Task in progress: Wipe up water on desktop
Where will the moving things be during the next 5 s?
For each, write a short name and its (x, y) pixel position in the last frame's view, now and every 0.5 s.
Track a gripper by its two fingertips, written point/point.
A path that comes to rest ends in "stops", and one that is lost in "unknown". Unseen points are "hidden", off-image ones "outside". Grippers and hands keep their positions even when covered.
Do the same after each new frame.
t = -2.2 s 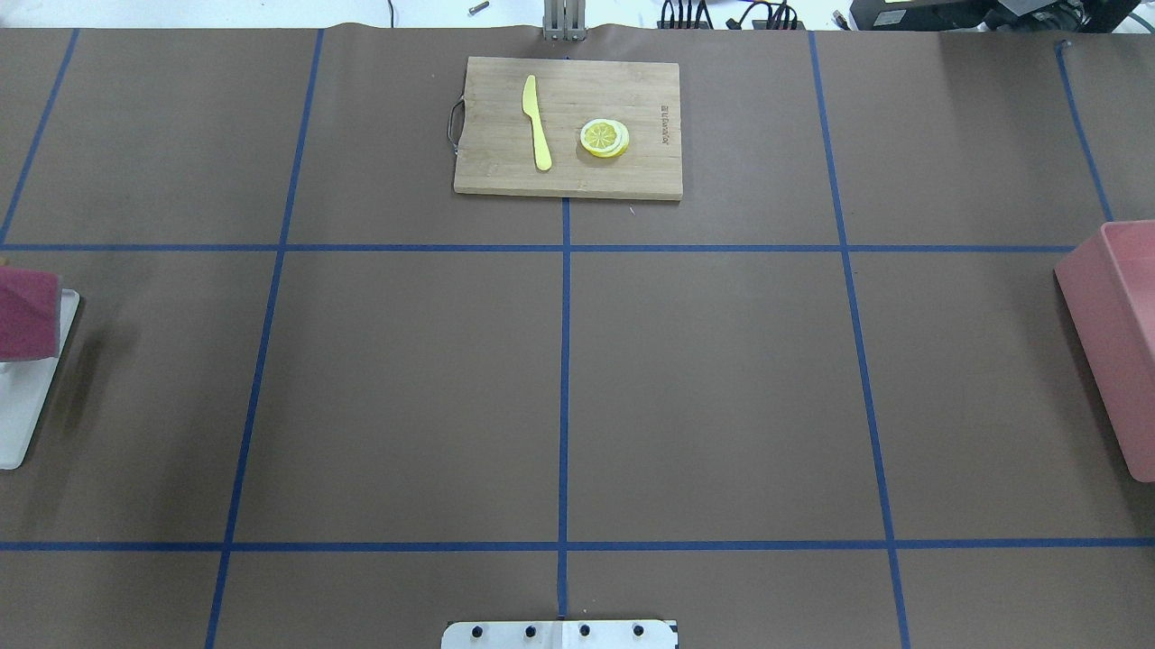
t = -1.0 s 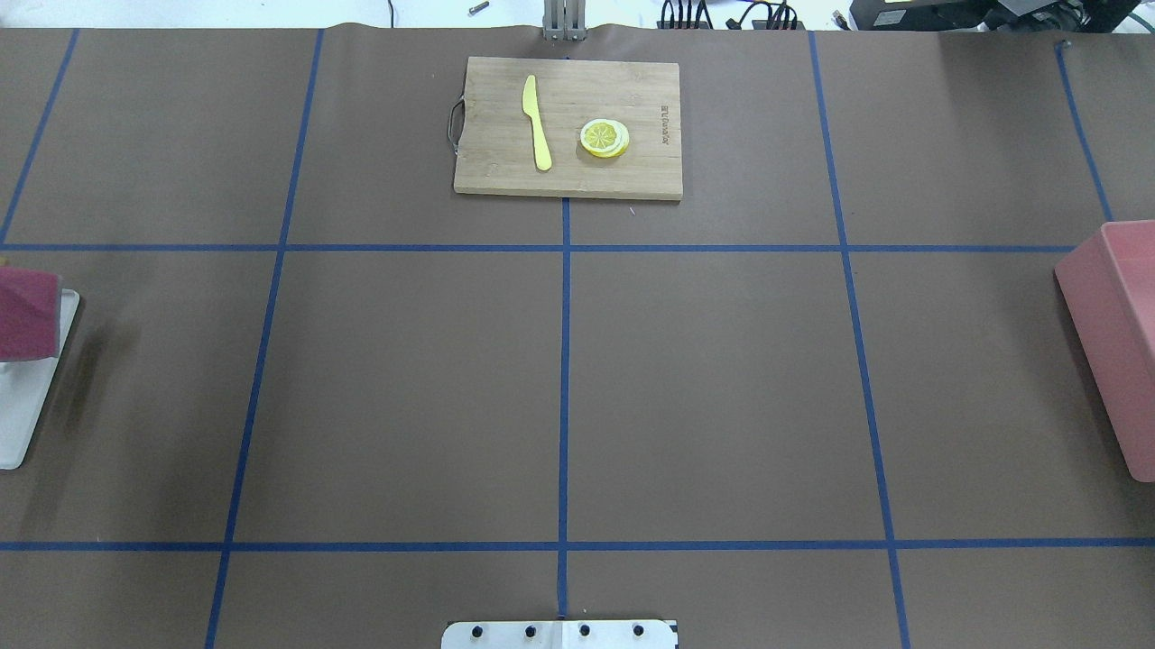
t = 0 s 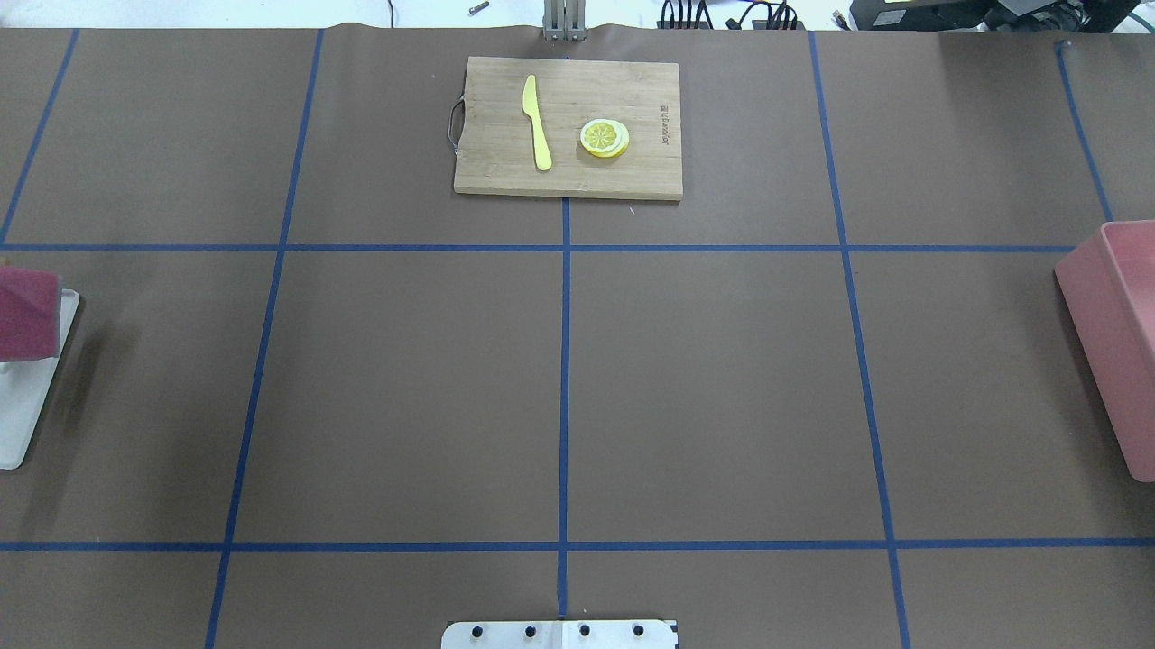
pink and grey cloth: (25, 314) (25, 314) (25, 315) (25, 315) (27, 317) (28, 318) (29, 319) (29, 319) (27, 313) (25, 296) (22, 242)

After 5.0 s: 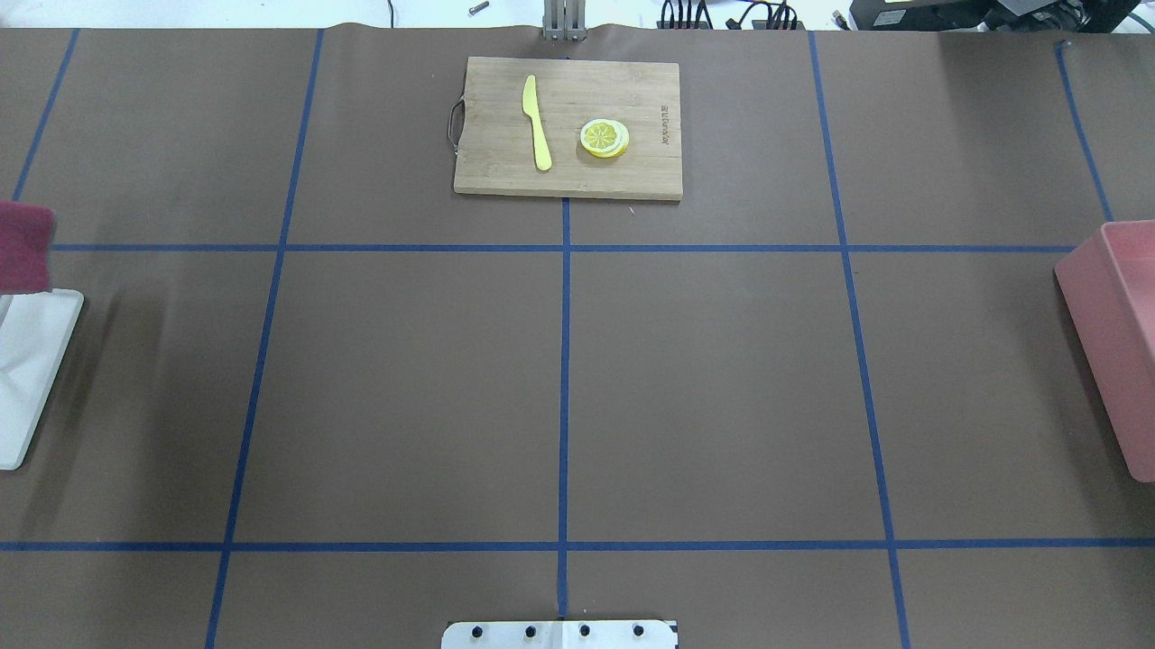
pink and grey cloth: (22, 247) (33, 162) (93, 107) (206, 90) (353, 97) (483, 113) (548, 139) (584, 166) (592, 175) (574, 183) (575, 184)
robot's left gripper: outside outside (9, 38)/(11, 37) (162, 26)/(164, 24) (318, 41)/(319, 39) (454, 55)/(455, 53) (517, 80)/(517, 77) (552, 109)/(553, 106) (558, 114)/(559, 111) (541, 123)/(542, 121) (541, 123)/(541, 120)
robot's right gripper: outside (1139, 160)/outside (1012, 136)/(1062, 96) (813, 146)/(863, 104) (661, 202)/(713, 155) (620, 225)/(672, 177) (600, 230)/(653, 181) (589, 241)/(643, 193) (588, 237)/(628, 201) (595, 229)/(622, 204) (589, 241)/(619, 215)

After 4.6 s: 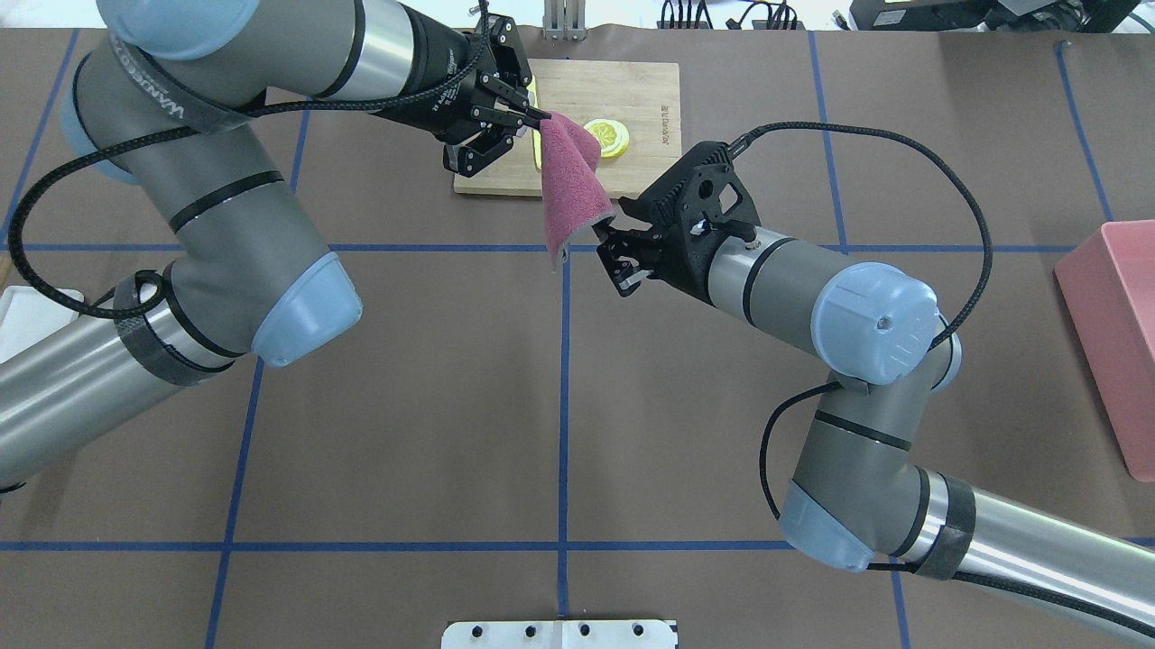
pink and grey cloth: (572, 184) (575, 184) (577, 184) (572, 184) (571, 195) (571, 206) (597, 300) (608, 259) (656, 213) (728, 187) (780, 213)
robot's left gripper: (540, 123)/(541, 121) (541, 123)/(542, 121) (543, 122)/(544, 120) (543, 123)/(543, 120) (541, 123)/(542, 121) (532, 126)/(534, 120) (459, 156)/(494, 90) (350, 126)/(402, 66) (201, 70)/(270, 55) (0, 46)/(81, 71) outside
robot's right gripper: (595, 228)/(621, 205) (586, 245)/(618, 217) (564, 271)/(621, 223) (579, 250)/(593, 238) (588, 242)/(588, 242) (591, 239)/(591, 239) (594, 231)/(594, 231) (629, 193)/(629, 193) (693, 149)/(693, 149) (775, 123)/(775, 123) (854, 154)/(854, 154)

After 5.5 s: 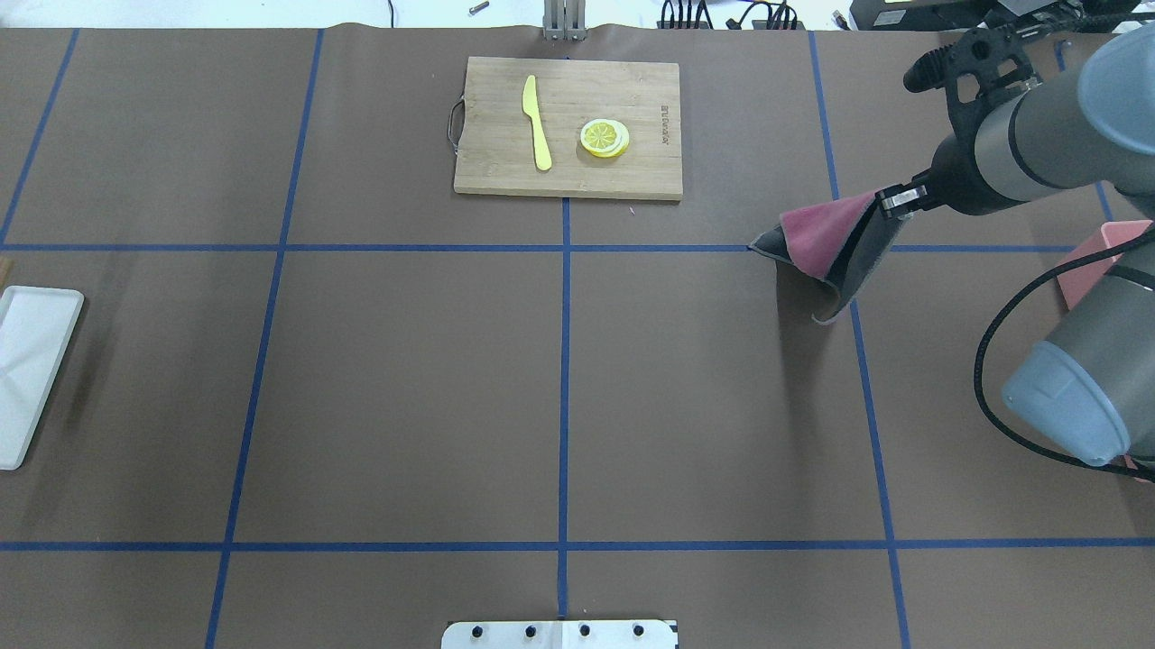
pink and grey cloth: (832, 247) (816, 265) (809, 280) (777, 285) (681, 288) (616, 291) (616, 302) (670, 308) (743, 297) (816, 286) (789, 299)
robot's right gripper: (895, 207)/(895, 207) (828, 282)/(828, 282) (783, 277)/(783, 277) (718, 276)/(718, 276) (611, 310)/(611, 310) (524, 315)/(524, 315) (609, 300)/(609, 300) (760, 275)/(760, 275) (896, 255)/(896, 255) (922, 241)/(922, 241) (754, 260)/(754, 260)

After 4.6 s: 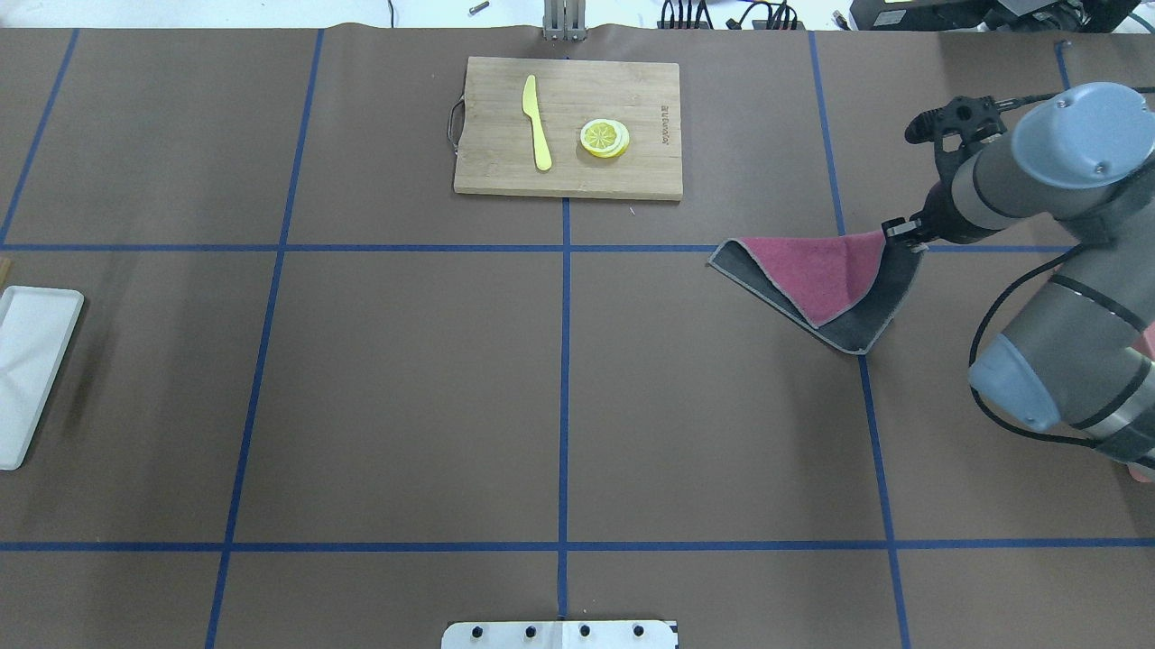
pink and grey cloth: (825, 285) (784, 301) (645, 299) (531, 289) (566, 310) (632, 290) (764, 280) (861, 272) (886, 251) (966, 176) (1070, 174)
robot's right gripper: (905, 242)/(905, 242) (735, 263)/(735, 263) (591, 281)/(591, 281) (498, 278)/(498, 278) (534, 276)/(534, 276) (702, 264)/(702, 264) (849, 259)/(849, 259) (948, 243)/(948, 243) (959, 195)/(959, 195) (1024, 118)/(1024, 118) outside

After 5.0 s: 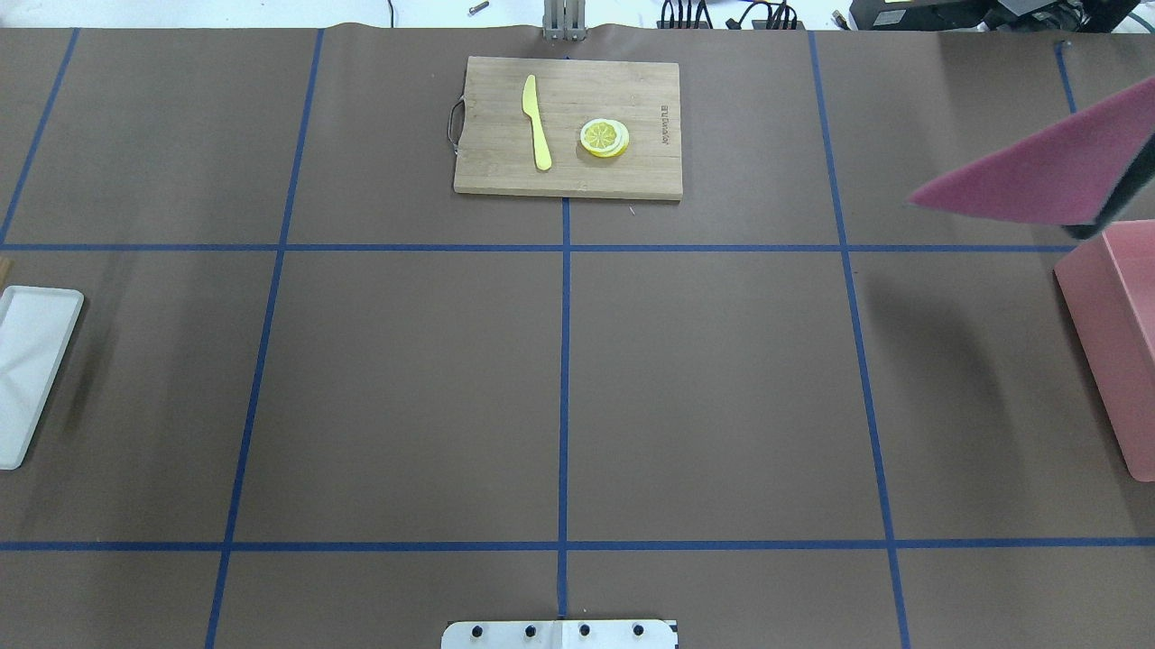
pink and grey cloth: (1068, 171) (1104, 218) (1137, 263) (1143, 291) (1150, 332) stops

